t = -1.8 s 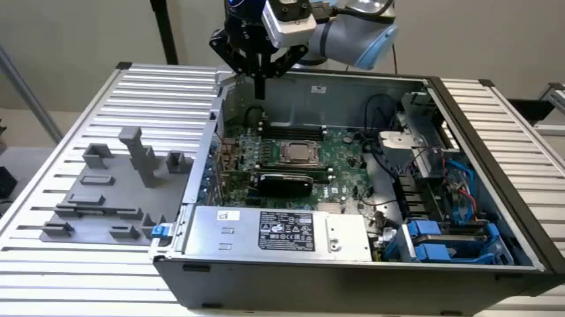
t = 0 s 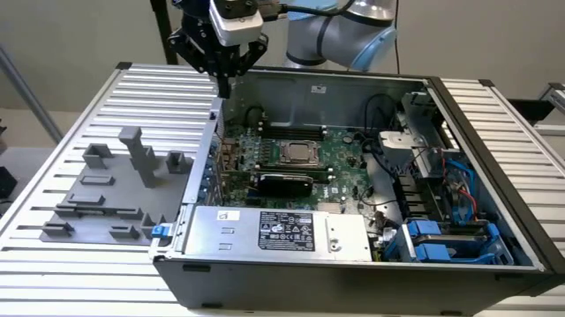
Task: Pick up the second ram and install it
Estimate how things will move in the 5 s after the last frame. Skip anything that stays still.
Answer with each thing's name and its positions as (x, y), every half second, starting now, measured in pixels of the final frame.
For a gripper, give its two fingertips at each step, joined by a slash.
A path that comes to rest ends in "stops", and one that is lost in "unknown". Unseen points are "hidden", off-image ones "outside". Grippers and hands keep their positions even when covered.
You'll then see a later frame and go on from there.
gripper: (229, 95)/(229, 95) (213, 95)/(213, 95) (198, 96)/(198, 96) (182, 97)/(182, 97) (167, 99)/(167, 99) (151, 101)/(151, 101) (136, 103)/(136, 103) (121, 106)/(121, 106) (108, 111)/(108, 111) (97, 116)/(97, 116) (87, 121)/(87, 121)

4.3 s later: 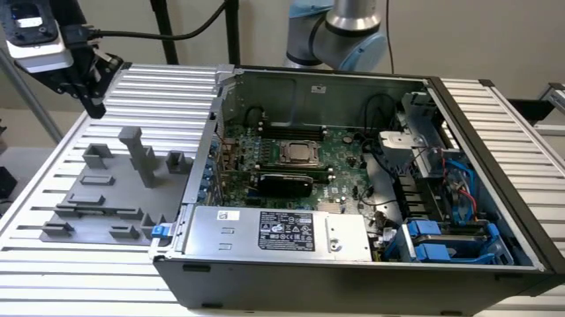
gripper: (101, 114)/(101, 114) (91, 119)/(91, 119) (82, 124)/(82, 124) (74, 129)/(74, 129) (71, 134)/(71, 134) (71, 135)/(71, 135) (71, 135)/(71, 135) (71, 135)/(71, 135) (72, 137)/(72, 137) (73, 140)/(73, 140) (75, 143)/(75, 143)

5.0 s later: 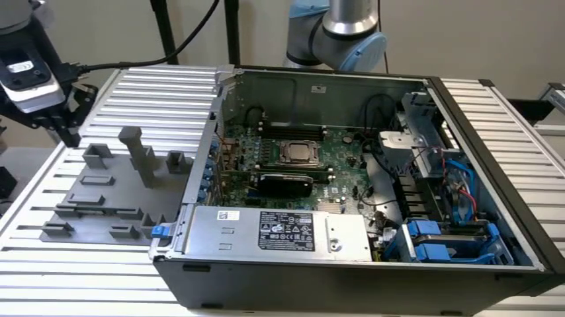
gripper: (75, 143)/(75, 143) (76, 145)/(76, 145) (77, 148)/(77, 148) (79, 150)/(79, 150) (80, 153)/(80, 153) (81, 155)/(81, 155) (82, 157)/(82, 157) (83, 158)/(83, 158) (83, 159)/(83, 159) stops

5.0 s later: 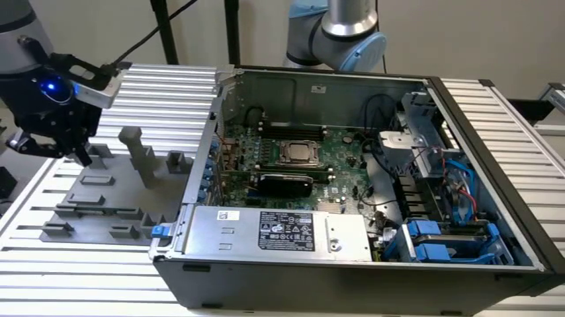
gripper: (84, 162)/(84, 162) (85, 164)/(85, 164) (85, 165)/(85, 165) (86, 166)/(86, 166) (86, 167)/(86, 167) (86, 169)/(86, 169) (85, 174)/(85, 174) (84, 179)/(84, 179) (85, 181)/(85, 181) (89, 177)/(81, 190) (95, 164)/(72, 204)

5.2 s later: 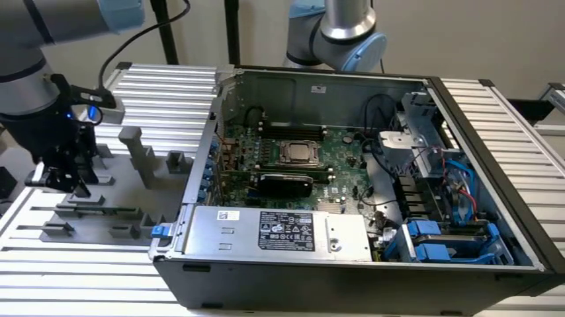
gripper: (96, 165)/(72, 206) (96, 169)/(73, 209) (98, 173)/(75, 213) (99, 176)/(77, 217) (99, 179)/(77, 219) (100, 180)/(77, 221) (101, 182)/(79, 224) (103, 183)/(82, 225) (105, 184)/(84, 225) stops

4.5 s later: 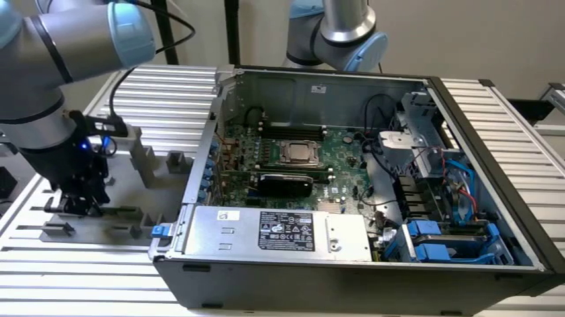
gripper: (106, 185)/(86, 227) (107, 186)/(86, 227) (100, 210)/(100, 210) stops

